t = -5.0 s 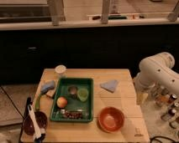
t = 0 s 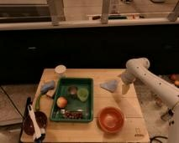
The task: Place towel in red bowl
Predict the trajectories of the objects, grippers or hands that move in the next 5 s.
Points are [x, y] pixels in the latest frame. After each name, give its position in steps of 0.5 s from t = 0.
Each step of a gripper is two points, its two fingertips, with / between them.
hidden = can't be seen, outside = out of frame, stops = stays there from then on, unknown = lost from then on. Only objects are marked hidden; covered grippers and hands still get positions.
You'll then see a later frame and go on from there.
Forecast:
robot's right gripper: [123, 94]/[119, 79] [122, 95]/[118, 80] [121, 96]/[117, 81] [120, 96]/[116, 81] [119, 97]/[116, 82] [119, 98]/[116, 83] stops

